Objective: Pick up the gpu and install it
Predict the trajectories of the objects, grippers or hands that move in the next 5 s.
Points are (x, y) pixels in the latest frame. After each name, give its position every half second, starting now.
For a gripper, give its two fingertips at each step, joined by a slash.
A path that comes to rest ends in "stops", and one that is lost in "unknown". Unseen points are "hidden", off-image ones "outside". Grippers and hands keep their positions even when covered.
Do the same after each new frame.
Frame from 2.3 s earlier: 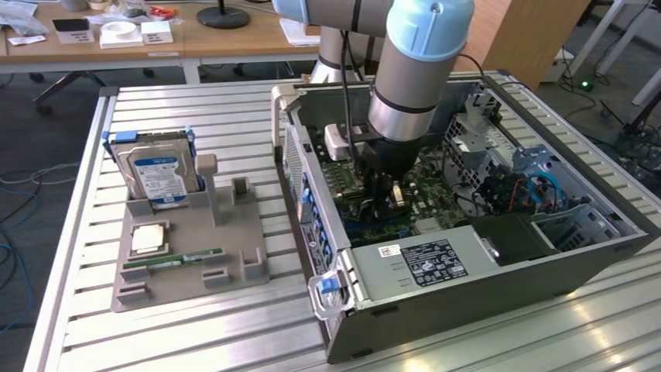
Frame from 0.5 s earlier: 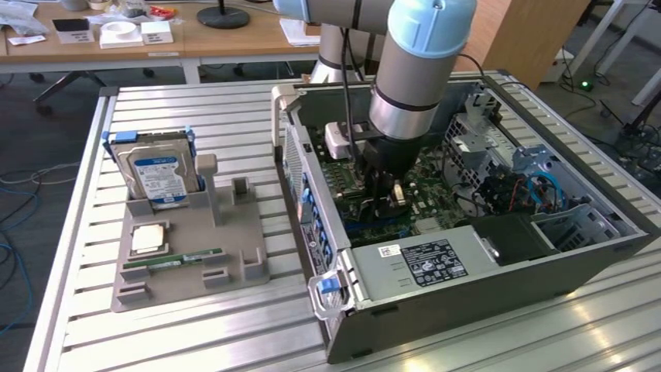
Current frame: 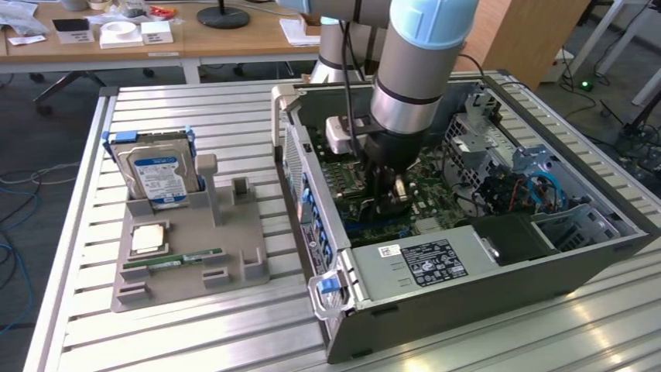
gripper: (368, 200)/(376, 217) (369, 196)/(377, 214) (370, 194)/(377, 212) (370, 193)/(378, 210) (371, 191)/(378, 208) (372, 187)/(380, 204) (374, 180)/(382, 198) (375, 178)/(382, 196) stops

